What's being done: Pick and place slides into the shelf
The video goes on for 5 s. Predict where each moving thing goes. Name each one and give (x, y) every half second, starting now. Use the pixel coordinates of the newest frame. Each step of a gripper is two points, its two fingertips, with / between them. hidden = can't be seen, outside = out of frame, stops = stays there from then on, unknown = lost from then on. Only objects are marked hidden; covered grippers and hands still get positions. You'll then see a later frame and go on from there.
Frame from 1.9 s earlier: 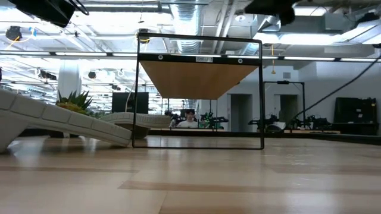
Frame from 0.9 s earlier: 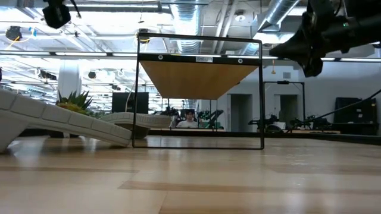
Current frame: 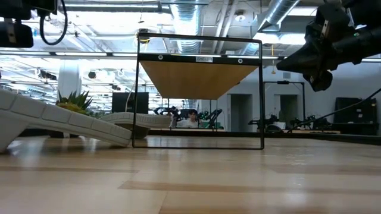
white slide sandal: (52, 121) (52, 121) (52, 121) (52, 121) (52, 121) (52, 121) (50, 117) (47, 112) (45, 106) stops
robot's left gripper: (13, 8)/(13, 8) outside outside outside outside outside outside outside outside outside outside

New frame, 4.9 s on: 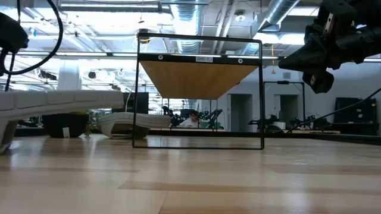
white slide sandal: (47, 108) (47, 108) (48, 108) (45, 104) (44, 102) (43, 99) (43, 97) (46, 72) (91, 32) (147, 20) (161, 7)
robot's left gripper: outside outside outside outside outside outside outside outside (28, 43)/(28, 43) (105, 39)/(105, 40) (134, 14)/(134, 15)
robot's right gripper: (279, 65)/(279, 65) (279, 65)/(279, 65) (279, 65)/(279, 65) (279, 65)/(279, 65) (279, 64)/(279, 64) (279, 64)/(279, 64) (279, 65)/(279, 65) (280, 70)/(280, 70) (284, 77)/(284, 77) (295, 88)/(295, 88) (302, 98)/(302, 98)

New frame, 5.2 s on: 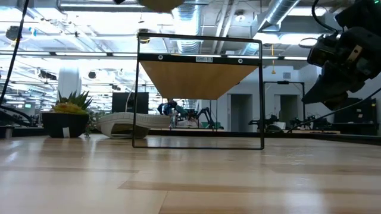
white slide sandal: (163, 1) (170, 0) (191, 3) (182, 7) (184, 24) (184, 31) (189, 36) (193, 43) (194, 42) (193, 44) (192, 44)
robot's left gripper: outside outside (155, 5)/(155, 6) (149, 19)/(149, 21) (138, 43)/(138, 45) (134, 47)/(134, 48) (144, 50)/(144, 51) (145, 53)/(145, 58) (145, 56)/(145, 62) (144, 56)/(145, 67) (145, 47)/(146, 60)
robot's right gripper: (303, 101)/(303, 101) (303, 105)/(303, 105) (309, 112)/(309, 112) (321, 125)/(321, 125) stops

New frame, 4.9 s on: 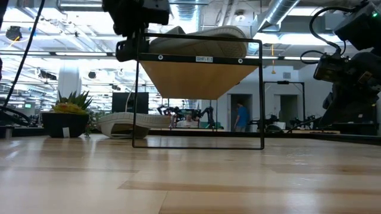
white slide sandal: (192, 44) (190, 46) (186, 49) (186, 50) (186, 50) (186, 50) (186, 50) (186, 51) (187, 56) stops
robot's left gripper: (144, 51)/(144, 65) (139, 46)/(136, 59) (127, 40)/(123, 50) (144, 16)/(138, 13) outside (162, 1)/(162, 1) (178, 17)/(178, 17) (183, 39)/(183, 39) (203, 33)/(203, 33) (160, 15)/(160, 15) (156, 34)/(156, 34)
robot's right gripper: (321, 125)/(321, 125) (321, 125)/(321, 125) (321, 125)/(321, 125) (321, 125)/(321, 125) (323, 125)/(323, 125) (325, 126)/(325, 126) (328, 129)/(328, 129) stops

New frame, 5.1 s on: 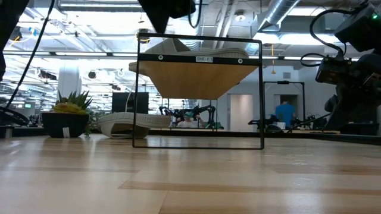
white slide sandal: (187, 56) (191, 58) (204, 60) (206, 62) (206, 62) (206, 62) (206, 62) (206, 62) (206, 62) (206, 62) (201, 62)
robot's left gripper: (160, 36)/(160, 36) (172, 59)/(172, 59) (188, 53)/(188, 53) (196, 52)/(196, 52) (209, 29)/(209, 29) outside outside outside outside stops
robot's right gripper: (328, 129)/(328, 129) (327, 128)/(327, 128) (327, 128)/(327, 128) (327, 128)/(327, 128) (318, 127)/(318, 127) (282, 88)/(282, 88) (273, 55)/(273, 55) (273, 49)/(273, 49) (254, 61)/(254, 61) (240, 71)/(240, 71) (234, 74)/(234, 74)

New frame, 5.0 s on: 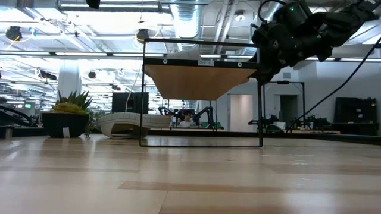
robot's left gripper: outside outside (116, 21)/(116, 21) (102, 50)/(104, 42) (108, 79)/(120, 64) (121, 106)/(133, 91) (126, 114)/(137, 101) (125, 117)/(136, 105) (125, 119)/(136, 108) (125, 120)/(137, 110) (134, 134)/(145, 122)
robot's right gripper: (234, 74)/(234, 74) (235, 66)/(235, 66) (246, 29)/(246, 29) (262, 34)/(262, 34) (265, 40)/(265, 40) (272, 45)/(272, 45) (284, 43)/(284, 43) (289, 43)/(289, 43) stops

